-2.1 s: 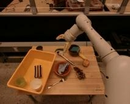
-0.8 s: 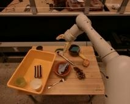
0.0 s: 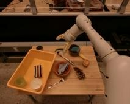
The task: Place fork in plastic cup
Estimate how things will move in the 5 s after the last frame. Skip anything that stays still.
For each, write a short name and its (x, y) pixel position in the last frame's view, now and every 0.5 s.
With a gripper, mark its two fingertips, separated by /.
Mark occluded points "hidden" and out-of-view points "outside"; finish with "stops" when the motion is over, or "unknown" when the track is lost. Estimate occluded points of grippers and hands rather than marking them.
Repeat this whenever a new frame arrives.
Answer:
robot's right gripper: (62, 52)/(57, 40) (63, 56)/(56, 44) (67, 70)/(58, 57) (68, 77)/(60, 62) (73, 73)/(62, 63) (77, 68)/(65, 61) (75, 68)/(65, 63) (73, 67)/(67, 65) (69, 70)/(60, 69) (71, 76)/(62, 74) (70, 77)/(61, 75)

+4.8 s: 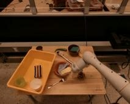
robot's right gripper: (71, 76)/(62, 75) (70, 76)/(61, 74) (69, 76)/(59, 75) (68, 76)/(58, 75) (69, 76)/(60, 76) (69, 77)/(62, 76) (69, 77)/(62, 76) (69, 77)/(62, 77) (67, 77)/(62, 77) stops

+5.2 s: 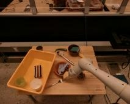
metal fork: (55, 84) (55, 84) (55, 84) (55, 84) (56, 84) (62, 80) (65, 70) (57, 63) (45, 58) (40, 57) (39, 59)
robot's right gripper: (67, 78)/(62, 78) (67, 78)/(62, 78) (66, 78)/(61, 78) (65, 78)/(62, 78) (64, 78)/(64, 78) (71, 75)/(70, 75) (79, 66)/(78, 65) (71, 56)/(71, 56) (55, 52)/(54, 52) (47, 50)/(46, 50) (46, 51)/(45, 51)

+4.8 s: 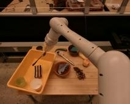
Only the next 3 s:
metal fork: (39, 58) (38, 59) (28, 67) (24, 70) (25, 72) (25, 72) (23, 74)
robot's right gripper: (46, 51)/(46, 51) (45, 52)/(44, 52) (33, 59)/(32, 60) (30, 62)/(29, 62) (28, 63)/(27, 63) (28, 64)/(27, 64) (27, 65)/(26, 65)

